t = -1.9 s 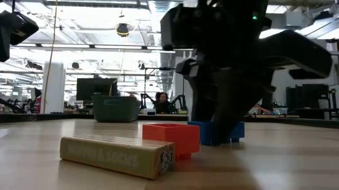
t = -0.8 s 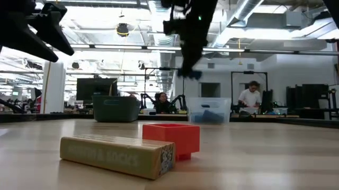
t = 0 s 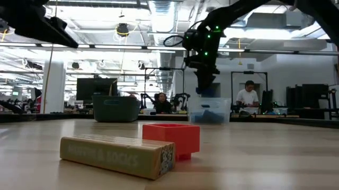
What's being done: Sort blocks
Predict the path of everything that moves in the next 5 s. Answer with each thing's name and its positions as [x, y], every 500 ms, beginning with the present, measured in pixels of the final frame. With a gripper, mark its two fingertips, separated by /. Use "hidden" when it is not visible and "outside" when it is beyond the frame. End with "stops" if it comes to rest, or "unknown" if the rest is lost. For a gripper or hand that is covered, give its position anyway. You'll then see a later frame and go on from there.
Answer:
blue toy brick: [206, 91] [210, 117] [210, 117] [210, 117] [210, 117] [210, 117] hidden hidden [210, 117] stops
red toy brick: [171, 141] [171, 141] [171, 141] [171, 141] [171, 141] [171, 141] [173, 144] [162, 129] [142, 103] [130, 75] [128, 69]
robot's left gripper: [78, 46]/[70, 45] [82, 43]/[77, 40] [81, 48]/[75, 44] [74, 50]/[65, 46] [64, 61]/[51, 56] [63, 61]/[50, 56] [60, 65]/[47, 60] [59, 66]/[46, 61] [56, 73]/[43, 70] [73, 57]/[65, 55] [80, 49]/[75, 47]
robot's right gripper: [200, 93]/[203, 93] [186, 63]/[188, 63] [117, 32]/[121, 42] [100, 64]/[113, 75] [168, 85]/[163, 91] [173, 100]/[159, 100] [190, 156]/[169, 138] [176, 131]/[172, 127] [149, 105]/[150, 103] [119, 71]/[122, 71] [127, 72]/[130, 73]

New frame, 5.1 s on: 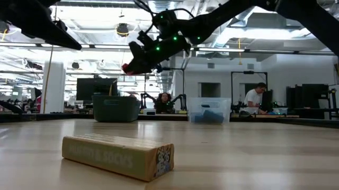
printed wooden block: [118, 156] [118, 156] [118, 156] [118, 156] [118, 156] [118, 156] [118, 156] [119, 156] [135, 103] [151, 51] [160, 20]
robot's left gripper: [81, 47]/[76, 44] [82, 46]/[77, 42] [77, 42]/[67, 35] [84, 53]/[71, 47] [90, 36]/[68, 23] [109, 82]/[61, 73] [129, 123]/[46, 133] [147, 151]/[95, 167] [127, 165]/[104, 174] [157, 67]/[147, 65] [170, 10]/[167, 10]
robot's right gripper: [125, 70]/[128, 72] [122, 66]/[129, 70] [128, 76]/[134, 82] [206, 98]/[208, 99] [313, 76]/[304, 71] [333, 50]/[326, 50] [316, 44]/[313, 47] [315, 44]/[312, 47] [302, 43]/[300, 47] outside outside

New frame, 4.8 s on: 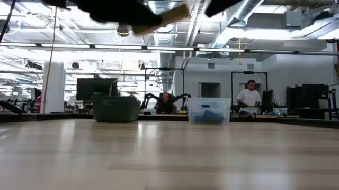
printed wooden block: [160, 20] hidden hidden hidden hidden [201, 5] hidden hidden hidden hidden hidden
robot's left gripper: [165, 28]/[160, 26] outside outside outside outside outside [145, 16]/[132, 19] [121, 28]/[93, 24] [107, 31]/[72, 27] outside outside
robot's right gripper: outside/[208, 7] outside outside outside outside outside outside outside outside outside [255, 1]/[256, 10]

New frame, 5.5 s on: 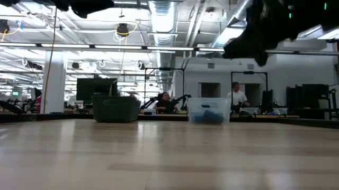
robot's left gripper: [113, 1]/outside [114, 24]/[112, 18] [105, 30]/[103, 24] [102, 44]/[100, 38] [97, 67]/[95, 62] [93, 66]/[91, 62] [87, 63]/[84, 58] stops
robot's right gripper: [224, 49]/[224, 53] [236, 58]/[236, 61] [249, 38]/[248, 42] [251, 37]/[250, 40] [256, 83]/[255, 85] [269, 100]/[269, 101] [268, 96]/[267, 97] stops

